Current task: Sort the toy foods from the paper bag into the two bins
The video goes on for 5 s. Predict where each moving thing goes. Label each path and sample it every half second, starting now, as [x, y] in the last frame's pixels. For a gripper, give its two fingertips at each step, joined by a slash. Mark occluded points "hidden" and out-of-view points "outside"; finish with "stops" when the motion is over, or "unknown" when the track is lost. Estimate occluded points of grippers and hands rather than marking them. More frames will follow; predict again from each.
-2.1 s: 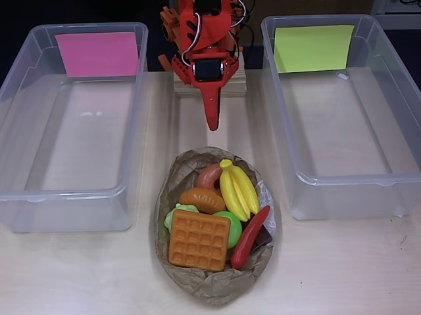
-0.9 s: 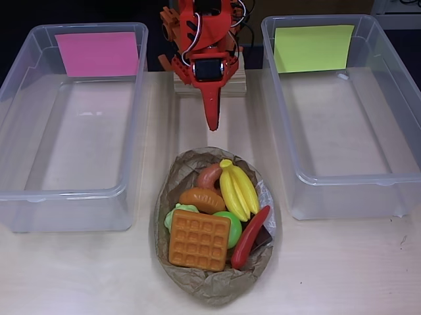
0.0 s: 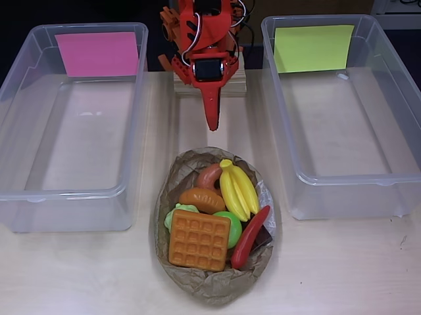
toy waffle: [199, 240] [199, 240] [199, 240] [199, 240] [199, 240] [200, 239] [206, 231] [262, 167] [340, 99] [359, 98] [329, 122]
light green grape bunch: [186, 230] [186, 230] [186, 230] [186, 230] [186, 230] [186, 229] [187, 222] stops
gripper: [213, 129]/[213, 129] [212, 126]/[212, 127] [213, 107]/[213, 107] [202, 129]/[205, 139] [197, 186]/[194, 221] [198, 215]/[193, 244] [200, 214]/[199, 216] [246, 150]/[246, 152] [339, 74]/[339, 75] [355, 85]/[355, 86] [348, 89]/[340, 103]

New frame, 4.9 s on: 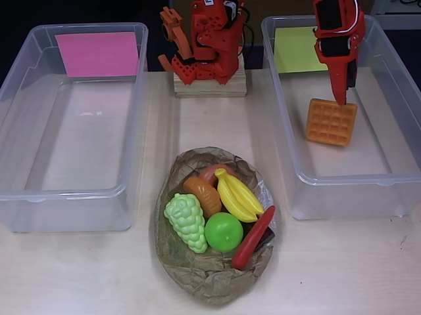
toy waffle: [331, 122] [320, 122] stops
yellow banana bunch: [238, 197] [238, 197] [238, 197] [238, 197] [238, 199] [237, 201] [236, 204] [236, 207] stops
green apple: [224, 232] [224, 232] [224, 232] [224, 232] [223, 235] [223, 238] [222, 242] [222, 243] [222, 243] [222, 244] [219, 246]
gripper: [349, 89]/[342, 102] [358, 78]/[357, 92] [270, 118]/[269, 135] [235, 149]/[225, 171] [232, 162]/[225, 179] [226, 168]/[221, 184] [221, 170]/[219, 177] [228, 170]/[226, 181] [231, 174]/[228, 192] [237, 185]/[226, 206] [254, 183]/[229, 201]

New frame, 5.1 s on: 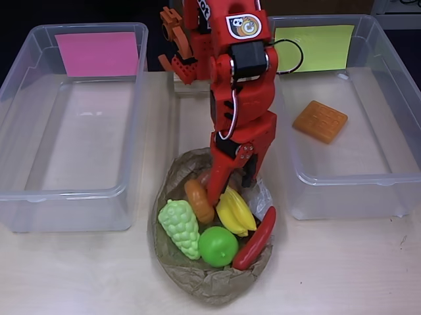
yellow banana bunch: [235, 211] [235, 213] [238, 216] [244, 209] [238, 180] [195, 149] [128, 145] [60, 142] [47, 141] stops
gripper: [248, 185]/[221, 203] [244, 200]/[220, 217] [240, 206]/[223, 221] [236, 201]/[228, 211] [234, 174]/[228, 184] [169, 109]/[162, 114] [89, 79]/[77, 82] [95, 95]/[74, 103] [138, 113]/[119, 125] [198, 158]/[182, 174] [208, 177]/[191, 193]

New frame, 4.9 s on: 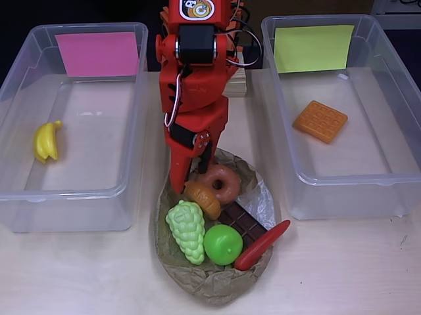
toy croissant: [201, 199] [201, 201] [248, 156] [295, 112] [334, 80] [341, 99] [334, 132] [331, 155] [333, 160] stops
gripper: [204, 170]/[186, 187] [215, 189]/[200, 204] [213, 188]/[208, 194] [252, 134]/[248, 140] [368, 58]/[364, 62] [373, 89]/[367, 94] [352, 106]/[334, 118] [349, 112]/[336, 124] [321, 115]/[323, 124] [221, 143]/[213, 162] [231, 159]/[216, 182]

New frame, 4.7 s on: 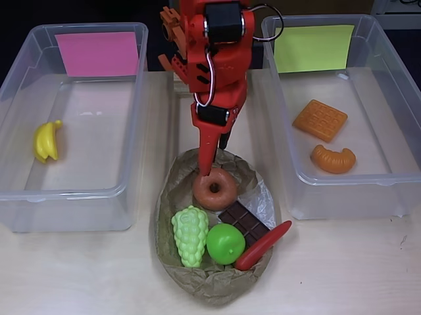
toy waffle: [320, 121] [320, 121] [320, 121] [320, 121] [320, 121] [320, 121] [320, 121] [320, 121] [320, 121] [324, 115] [327, 114]
toy croissant: [333, 160] [333, 160] [333, 160] [333, 160] [333, 160] [333, 160] [333, 160] [333, 160] [333, 160] [335, 163] [343, 179]
toy donut: [215, 189] [213, 190] [213, 190] [213, 190] [212, 190] [211, 190] [215, 177] [239, 136] [291, 60] [319, 125] [301, 118]
gripper: [222, 146]/[209, 170] [233, 165]/[218, 187] [222, 162]/[207, 186] [221, 161]/[207, 184] [231, 171]/[215, 194] [229, 177]/[213, 200] [224, 179]/[219, 190] [250, 128]/[245, 139] [308, 65]/[301, 73] [349, 90]/[338, 105] [368, 99]/[371, 114]

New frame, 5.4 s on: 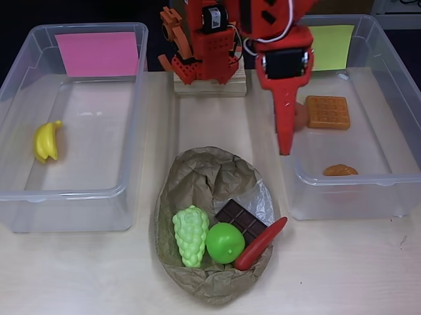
red chili pepper: [260, 243] [260, 243] [260, 243] [260, 244] [235, 213] [210, 183] [170, 149] [93, 124] [102, 164] stops
green apple: [225, 243] [225, 243] [225, 243] [224, 244] [223, 240] [222, 236] stops
dark chocolate bar: [241, 223] [241, 223] [241, 223] [237, 225] [236, 222] [234, 219] stops
gripper: [277, 136]/[278, 155] [250, 182]/[260, 201] [254, 216]/[276, 238] [257, 226]/[271, 241] [251, 221]/[253, 224] [259, 200]/[261, 203] [176, 130]/[177, 133] [97, 108]/[83, 116] [137, 133]/[126, 146] [198, 169]/[193, 193] [206, 206]/[211, 235]

